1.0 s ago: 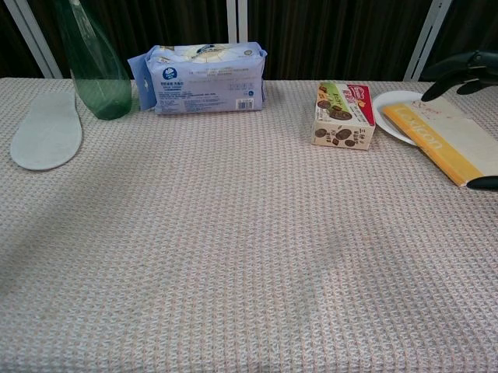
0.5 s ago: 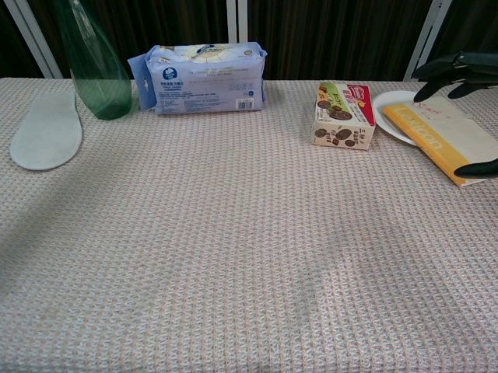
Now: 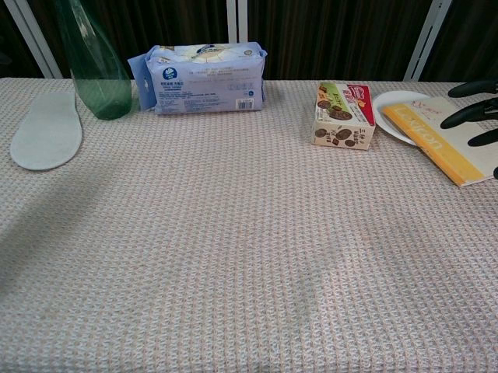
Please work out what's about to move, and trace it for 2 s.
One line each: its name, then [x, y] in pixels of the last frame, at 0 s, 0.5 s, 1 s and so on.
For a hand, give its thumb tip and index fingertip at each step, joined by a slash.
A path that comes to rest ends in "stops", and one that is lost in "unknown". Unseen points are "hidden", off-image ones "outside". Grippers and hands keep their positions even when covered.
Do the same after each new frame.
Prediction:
left hand: outside [13, 156]/[74, 88] [52, 181]/[107, 113] [66, 200]/[115, 127] [82, 206]/[131, 128]
right hand: [494, 173]/[449, 94] [398, 158]/[366, 98] [273, 184]/[281, 116] [225, 202]/[251, 138] [192, 201]/[222, 137]

